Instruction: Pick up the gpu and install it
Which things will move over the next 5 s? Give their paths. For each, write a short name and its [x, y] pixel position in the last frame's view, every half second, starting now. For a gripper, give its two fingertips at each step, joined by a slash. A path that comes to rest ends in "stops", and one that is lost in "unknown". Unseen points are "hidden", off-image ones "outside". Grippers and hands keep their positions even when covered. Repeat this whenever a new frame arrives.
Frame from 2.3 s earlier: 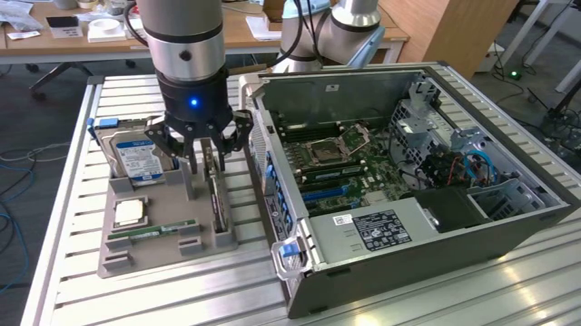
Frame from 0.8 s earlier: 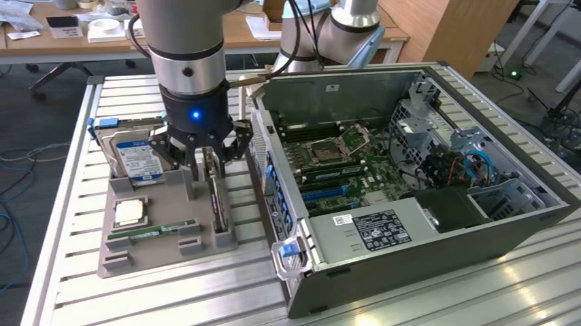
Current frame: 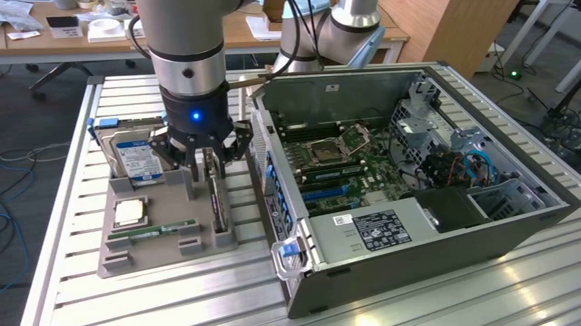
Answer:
gripper: [222, 176]/[197, 178] [222, 177]/[197, 179] [222, 178]/[197, 180] [222, 180]/[198, 182] [222, 180]/[198, 183] [222, 183]/[198, 185] [222, 186]/[199, 188] [223, 188]/[199, 190] stops

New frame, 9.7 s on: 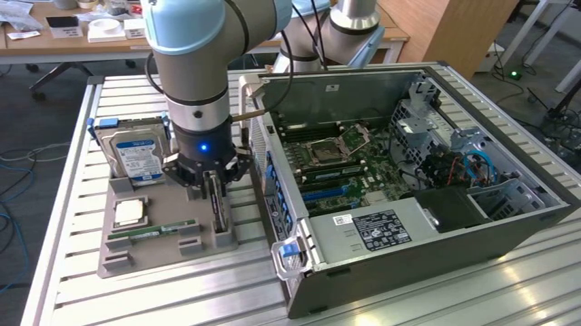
graphics card: [215, 193] [215, 193] [215, 193] [215, 193] [215, 193] [215, 193] [215, 192] [215, 191] [215, 188] [215, 184] [214, 181]
gripper: [223, 194]/[205, 196] [223, 194]/[205, 196] [223, 194]/[206, 196] [219, 194]/[209, 196] [219, 194]/[209, 196] [219, 194]/[209, 196] [219, 194]/[209, 196] [219, 193]/[209, 194] [218, 190]/[209, 191] [218, 186]/[208, 187] [218, 182]/[207, 183]

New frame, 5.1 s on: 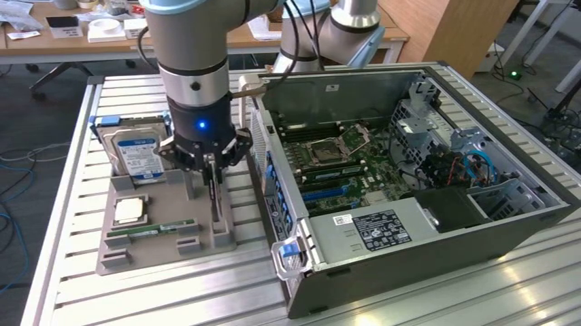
graphics card: [214, 180] [213, 176] [212, 171] [212, 169] [212, 165] [211, 161] [211, 157] [211, 153] [210, 149] [209, 144] [209, 136]
gripper: [218, 181]/[207, 182] [217, 176]/[207, 177] [217, 172]/[206, 173] [216, 169]/[206, 170] [216, 165]/[205, 166] [216, 161]/[204, 162] [215, 157]/[204, 158] [215, 154]/[203, 155] [214, 150]/[203, 151] [214, 145]/[202, 146] [213, 138]/[201, 139]

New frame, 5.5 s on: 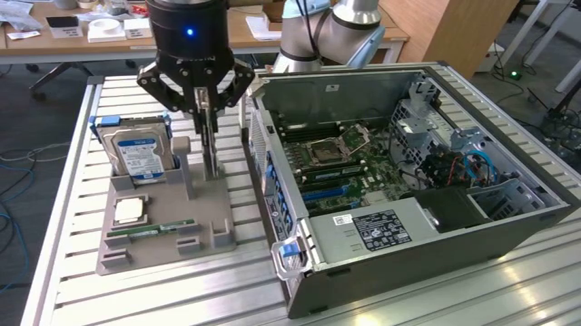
graphics card: [208, 129] [207, 122] [206, 116] [205, 110] [206, 109] [206, 109] [212, 108] [217, 107] [223, 107] [228, 106] [235, 106]
gripper: [212, 130]/[200, 131] [212, 122]/[199, 123] [211, 114]/[198, 115] [210, 108]/[197, 109] [210, 107]/[197, 108] [211, 107]/[198, 108] [213, 107]/[200, 108] [217, 107]/[204, 107] [222, 106]/[209, 107] [230, 105]/[218, 106] [239, 105]/[226, 105]

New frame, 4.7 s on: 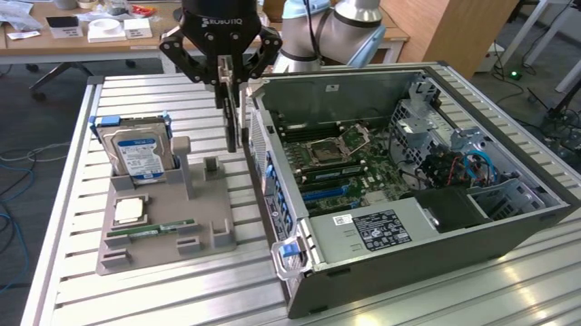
graphics card: [231, 106] [237, 105] [244, 105] [251, 104] [256, 103] [262, 103] [269, 102] [275, 101] [282, 101] [289, 100] [295, 100]
gripper: [234, 105]/[221, 106] [242, 104]/[230, 105] [248, 104]/[236, 104] [253, 103]/[240, 104] [258, 103]/[245, 104] [263, 102]/[251, 103] [269, 102]/[257, 102] [275, 101]/[263, 102] [281, 100]/[270, 101] [288, 100]/[277, 100] [294, 99]/[282, 100]

